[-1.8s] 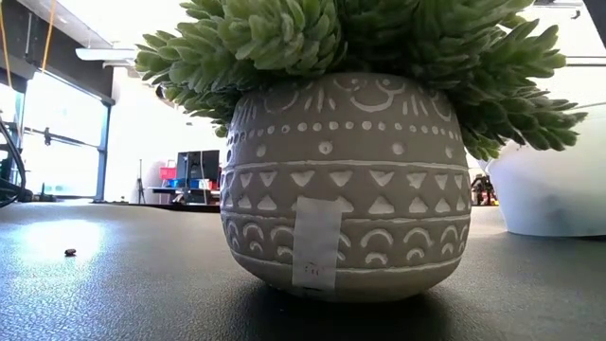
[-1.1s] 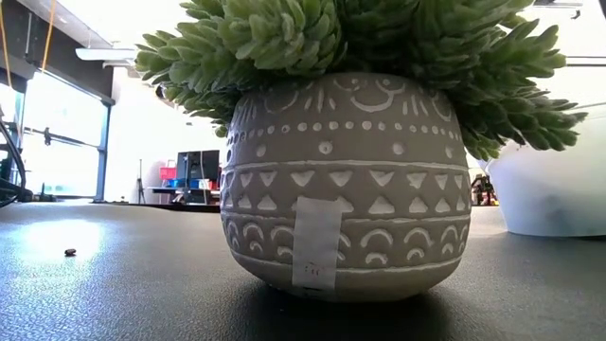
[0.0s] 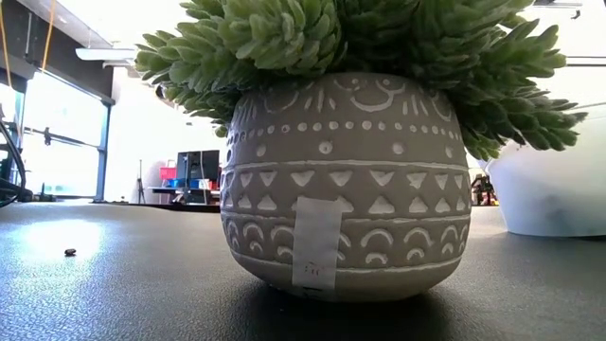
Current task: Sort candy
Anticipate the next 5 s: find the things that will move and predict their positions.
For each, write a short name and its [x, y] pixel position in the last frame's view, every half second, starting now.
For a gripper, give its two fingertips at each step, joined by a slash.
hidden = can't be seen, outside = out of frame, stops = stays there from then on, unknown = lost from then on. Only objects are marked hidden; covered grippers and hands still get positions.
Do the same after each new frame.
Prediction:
left gripper: outside outside outside outside outside outside outside outside outside [157, 59]/[165, 59] [181, 60]/[188, 61]

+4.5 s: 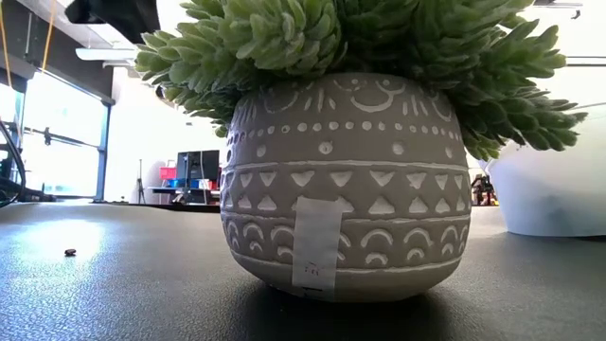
left gripper: [157, 59]/[165, 59] [181, 60]/[188, 61] [205, 62]/[211, 63] [226, 59]/[232, 62] [243, 52]/[248, 55] [260, 44]/[265, 48] [270, 40]/[275, 44] [270, 40]/[275, 44] [269, 40]/[274, 45] [269, 39]/[275, 45] [270, 35]/[276, 45]

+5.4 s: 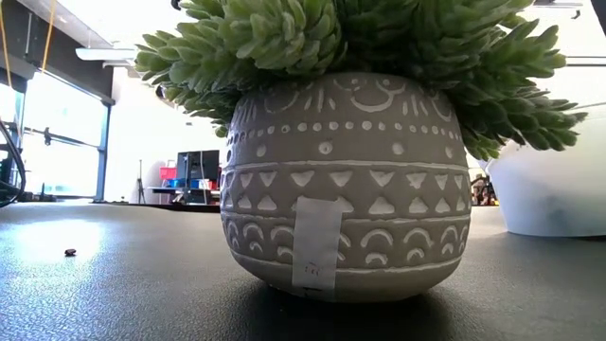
right gripper: outside outside outside outside outside [573, 110]/[580, 110] [551, 114]/[558, 114] [536, 118]/[553, 118] [523, 107]/[547, 106] [492, 62]/[513, 55] outside

